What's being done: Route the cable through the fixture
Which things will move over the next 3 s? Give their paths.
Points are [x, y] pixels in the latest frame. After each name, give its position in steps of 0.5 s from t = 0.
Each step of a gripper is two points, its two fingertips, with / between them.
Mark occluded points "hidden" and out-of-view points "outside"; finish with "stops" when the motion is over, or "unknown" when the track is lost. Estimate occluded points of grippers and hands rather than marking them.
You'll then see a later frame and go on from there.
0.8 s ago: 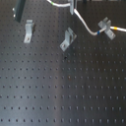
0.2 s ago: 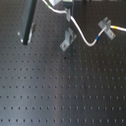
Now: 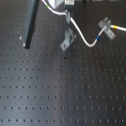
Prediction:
white cable with colored bands: [82, 38] [83, 42] [84, 44] [83, 44] [82, 43] [82, 44] [83, 46]
robot gripper: [68, 23]/[71, 21] [68, 27]/[70, 25] [69, 29]/[71, 27] [67, 29]/[70, 26] [66, 28]/[68, 26] [65, 30]/[68, 28] [65, 32]/[68, 30]

